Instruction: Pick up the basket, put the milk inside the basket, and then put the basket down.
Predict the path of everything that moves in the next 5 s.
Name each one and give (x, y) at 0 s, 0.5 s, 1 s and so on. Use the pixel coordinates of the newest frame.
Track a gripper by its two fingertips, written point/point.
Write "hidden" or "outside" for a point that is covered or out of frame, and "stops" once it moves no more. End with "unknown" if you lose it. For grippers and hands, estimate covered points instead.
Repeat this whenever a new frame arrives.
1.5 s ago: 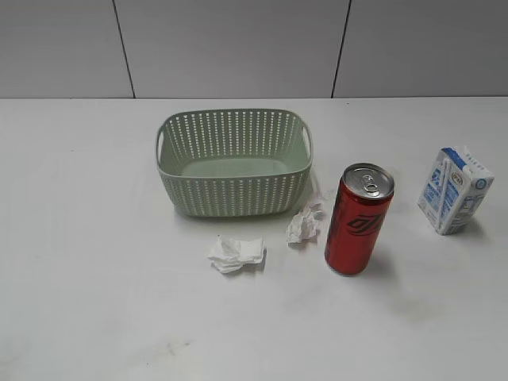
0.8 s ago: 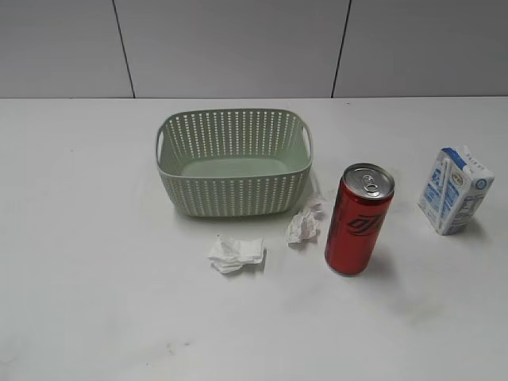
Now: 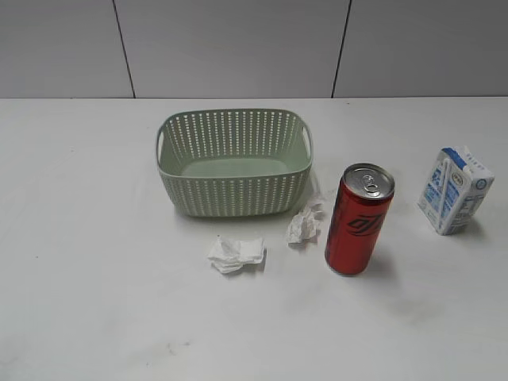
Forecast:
green perforated basket: (234, 163) (234, 163) (234, 163) (234, 163) (234, 163) (234, 163) (235, 163) (237, 164) (240, 129) (230, 132) (230, 209)
robot's left gripper: outside outside outside/(11, 77) (81, 97)/(129, 104) (126, 134)/(169, 137) (141, 163)/(180, 164) (156, 163)/(170, 163) (170, 165)/(171, 165) (168, 135)/(168, 135) (148, 133)/(148, 133) (114, 201)/(115, 201)

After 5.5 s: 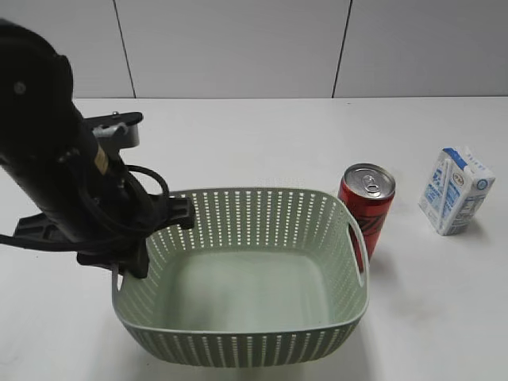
green perforated basket: (240, 277) (222, 306) (225, 301) (224, 301) (224, 301) (224, 301) (224, 300) (225, 299) (227, 297) stops
blue and white milk carton: (456, 190) (456, 190) (456, 190) (456, 190) (457, 190) (462, 187) (473, 180) (485, 172) (495, 152) (406, 175) (300, 227)
robot's left gripper: (143, 270)/(143, 270) (128, 300)/(128, 300) (131, 294)/(132, 294) (131, 294)/(131, 294) (131, 293)/(131, 293) (131, 293)/(131, 293) (131, 293)/(132, 293) (132, 292)/(132, 292) (134, 290)/(135, 290) stops
robot's right gripper: outside outside outside (487, 184)/outside (454, 174)/(503, 163) (438, 186)/(479, 177) (449, 186)/(470, 182) (486, 154)/outside outside (395, 135)/(422, 125) (248, 238)/(272, 221)

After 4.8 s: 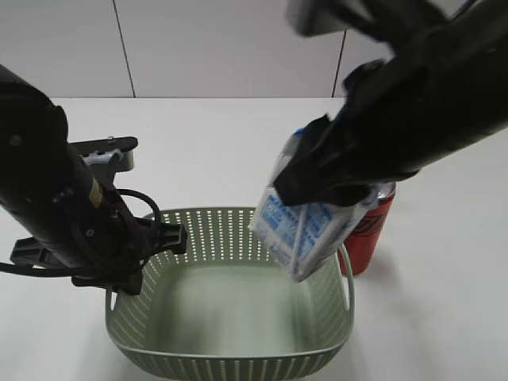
green perforated basket: (230, 294) (228, 292) (223, 293) (212, 298) (198, 289) (175, 277) (157, 216) (183, 162) (219, 136) (225, 151) (228, 160)
blue and white milk carton: (313, 206) (287, 249) (264, 284) (253, 291) (243, 280) (221, 268) (200, 208) (218, 151) (247, 124) (249, 139) (251, 148)
robot's left gripper: (137, 287)/(138, 287) (133, 291)/(134, 290) (126, 288)/(127, 288) (118, 282)/(119, 281) (105, 279)/(106, 279) (84, 271)/(85, 271) (58, 201)/(59, 201) (108, 152)/(109, 151) (155, 132)/(155, 132) (160, 159)/(161, 159) (163, 159)/(164, 159)
robot's right gripper: (283, 196)/(309, 181) (241, 263)/(263, 246) (230, 260)/(267, 232) (290, 183)/(333, 161) (501, 132)/outside outside outside stops

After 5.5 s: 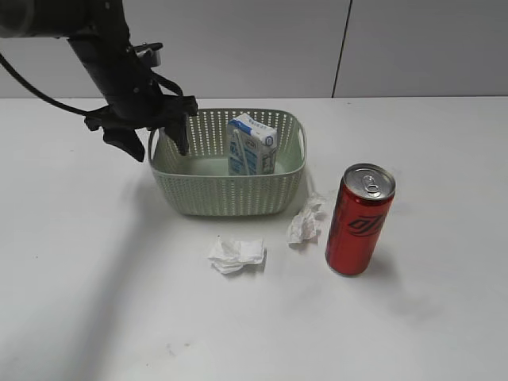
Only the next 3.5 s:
robot's left gripper: (145, 158)/(185, 154) (66, 97)/(119, 92) outside outside outside stops

